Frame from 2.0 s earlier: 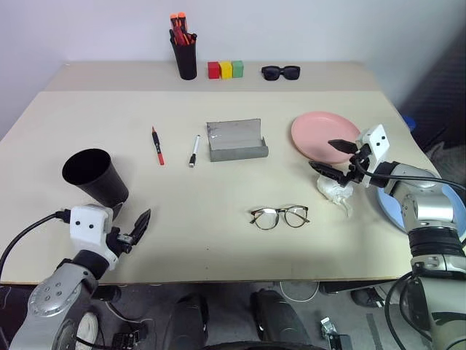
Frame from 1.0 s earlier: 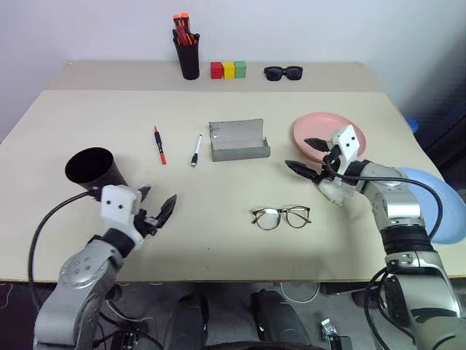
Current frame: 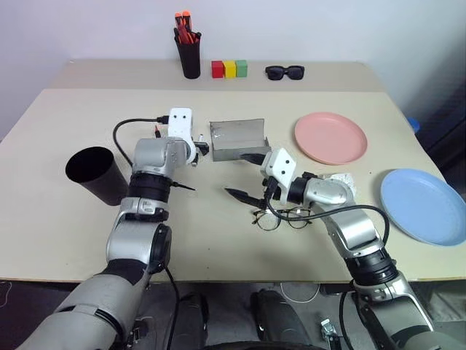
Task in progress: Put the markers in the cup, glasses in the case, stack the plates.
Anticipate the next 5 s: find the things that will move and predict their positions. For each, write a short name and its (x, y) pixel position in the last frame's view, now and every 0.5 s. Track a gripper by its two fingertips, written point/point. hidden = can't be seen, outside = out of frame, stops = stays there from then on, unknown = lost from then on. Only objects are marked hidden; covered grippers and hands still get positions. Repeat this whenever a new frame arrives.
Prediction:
white marker with black cap: (195, 151) hidden (170, 47) (47, 76) (63, 118) hidden hidden (102, 165) (102, 165) hidden (102, 165)
red and black marker: (162, 144) hidden (162, 144) (162, 144) (162, 144) (162, 144) (162, 144) (162, 144) (140, 116) (87, 44) (53, 98)
left gripper: (179, 140)/(204, 143) (186, 148)/(194, 149) (167, 57)/(173, 57) (49, 88)/(57, 85) (63, 125)/(71, 122) (54, 136)/(83, 129) (103, 104)/(133, 101) (153, 141)/(171, 139) (141, 125)/(147, 124) (95, 68)/(100, 67) (60, 122)/(69, 120)
right gripper: (224, 188)/(240, 156) (221, 192)/(237, 160) (218, 188)/(234, 158) (213, 170)/(233, 144) (205, 182)/(221, 153) (205, 180)/(223, 152) (207, 180)/(225, 153) (209, 179)/(228, 154) (209, 181)/(228, 154) (208, 187)/(226, 157) (194, 178)/(213, 145)

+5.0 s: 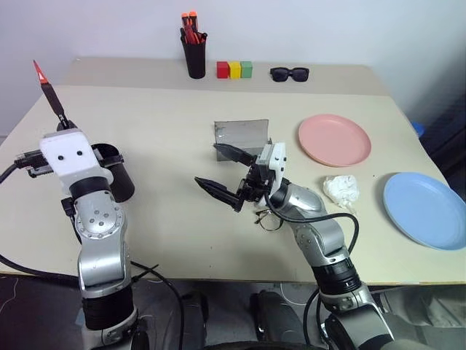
red and black marker: (53, 98) (56, 117) (111, 166) stops
gray glasses case: (240, 141) (240, 141) (240, 141) (240, 141) (240, 141) (241, 150) (239, 166) (237, 174) (237, 175) (236, 178) (231, 181)
left gripper: (60, 122)/(69, 120) (65, 139)/(74, 136) (59, 144)/(79, 138) (208, 117)/(226, 123) (235, 145)/(241, 155) (233, 158)/(236, 163) (224, 179)/(225, 182) (222, 186)/(224, 193) (225, 185)/(229, 198) (222, 190)/(224, 199) (217, 188)/(217, 206)
right gripper: (194, 178)/(213, 145) (187, 179)/(205, 147) (188, 177)/(206, 147) (253, 160)/(273, 136) (297, 186)/(318, 160) (301, 194)/(323, 168) (299, 196)/(322, 170) (295, 197)/(316, 170) (294, 195)/(315, 169) (293, 198)/(313, 171) (295, 206)/(312, 174)

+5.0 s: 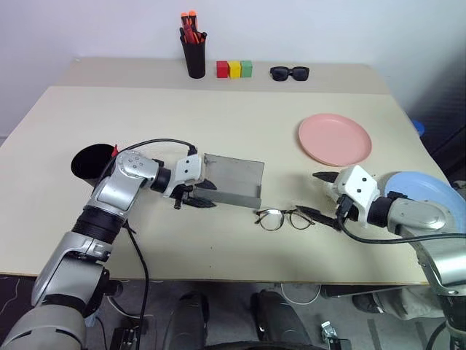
clear-lens eyeglasses: (283, 218) (283, 218) (285, 217) (286, 212) (263, 168) (230, 170) (230, 179) (230, 182) stops
left gripper: (217, 188)/(217, 206) (221, 185)/(225, 203) (206, 200)/(216, 214) (204, 201)/(215, 214) (189, 198)/(202, 209) (182, 206)/(196, 215) (181, 201)/(195, 211) (183, 178)/(197, 188) (216, 123)/(218, 126) (218, 130)/(221, 134) (221, 148)/(225, 151)
right gripper: (295, 206)/(312, 174) (289, 220)/(296, 188) (284, 214)/(287, 199) (285, 207)/(285, 204) (265, 162)/(266, 159) (230, 166)/(231, 162) (228, 174)/(228, 170) (227, 171)/(228, 146) (261, 184)/(268, 158) (274, 195)/(284, 171) (282, 198)/(293, 175)

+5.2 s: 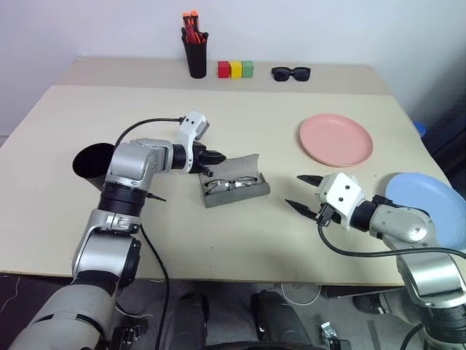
pink plate: (333, 139) (333, 139) (333, 139) (333, 139) (333, 139) (333, 139) (335, 136) (343, 128) (383, 124) (438, 191) (435, 198)
left gripper: (223, 155)/(226, 158) (224, 177)/(227, 181) (219, 142)/(221, 145) (218, 146)/(220, 150) (222, 164)/(225, 168) (227, 182)/(230, 185) (227, 174)/(229, 177) (226, 170)/(229, 173) (238, 169)/(241, 172) (254, 171)/(257, 173) (252, 176)/(255, 179)
right gripper: (285, 199)/(296, 176) (285, 190)/(298, 169) (280, 186)/(292, 165) (276, 205)/(286, 182) (282, 196)/(294, 174) (291, 178)/(304, 159) (302, 163)/(311, 150) (314, 153)/(315, 145) (351, 152)/(353, 145) (406, 206)/(408, 198) (377, 201)/(382, 193)

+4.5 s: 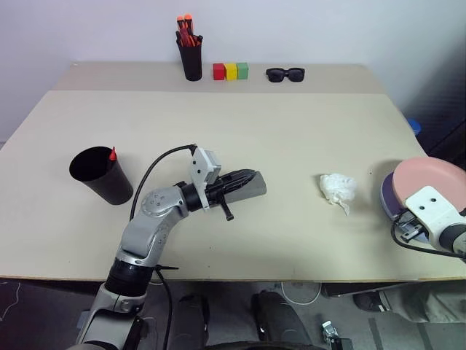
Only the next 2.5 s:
pink plate: (438, 191) (435, 198) (432, 206) stops
crumpled white tissue: (339, 190) (341, 190) (342, 189) (353, 187) hidden hidden
left gripper: (254, 171)/(257, 173) (252, 176)/(255, 179) (250, 182)/(253, 184) (243, 185)/(246, 188) (222, 180)/(225, 183) (201, 176)/(204, 178)
right gripper: (406, 206)/(408, 198) (377, 201)/(382, 193) (347, 196)/(356, 189) (344, 189)/(356, 180) (339, 182)/(360, 166) (333, 176)/(364, 153)

